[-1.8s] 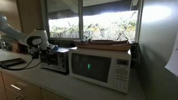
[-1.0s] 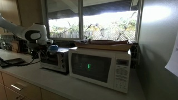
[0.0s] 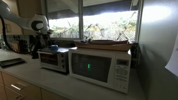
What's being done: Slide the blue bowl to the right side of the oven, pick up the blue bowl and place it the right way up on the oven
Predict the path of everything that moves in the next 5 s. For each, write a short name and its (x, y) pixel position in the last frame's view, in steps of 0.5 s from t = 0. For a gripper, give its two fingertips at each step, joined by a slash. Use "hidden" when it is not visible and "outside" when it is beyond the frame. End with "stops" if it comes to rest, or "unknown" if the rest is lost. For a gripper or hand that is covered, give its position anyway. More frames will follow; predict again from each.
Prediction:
blue bowl: (54, 48) (54, 48) (54, 48) (54, 48) (56, 48) (57, 49) stops
gripper: (50, 48)/(47, 45) (56, 46)/(54, 44) (58, 48)/(56, 45) (58, 47)/(56, 46) (61, 47)/(59, 46) (62, 47)/(60, 46) (62, 46)/(60, 45) (60, 46)/(58, 45) (60, 48)/(58, 47) stops

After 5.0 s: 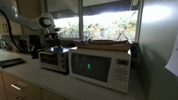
gripper: (61, 48)/(59, 47) (62, 49)/(60, 48) (63, 50)/(61, 49) (63, 49)/(61, 49) (63, 48)/(61, 48) (61, 49)/(59, 47) (60, 51)/(59, 46) (57, 54)/(56, 47) (56, 54)/(56, 46) (56, 52)/(56, 44) (56, 51)/(56, 43)

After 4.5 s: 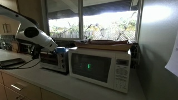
blue bowl: (60, 50) (60, 50) (60, 50) (60, 50) (60, 48) (60, 47) (60, 45) (57, 42) (55, 42) (55, 44) (56, 44)
gripper: (56, 52)/(56, 44) (56, 51)/(56, 43) (56, 52)/(56, 44) (56, 54)/(56, 45) (57, 54)/(58, 48) (58, 50)/(59, 47) (58, 43)/(58, 42) (55, 39)/(55, 38) (53, 39)/(52, 38) (52, 42)/(51, 42) (50, 45)/(50, 45)

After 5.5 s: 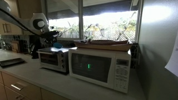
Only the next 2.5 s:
blue bowl: (58, 45) (59, 45) (60, 46) (61, 47) stops
gripper: (54, 46)/(54, 46) (57, 46)/(56, 46) (57, 47)/(56, 47) (58, 46)/(55, 48) (59, 42)/(53, 46) (57, 37)/(49, 38)

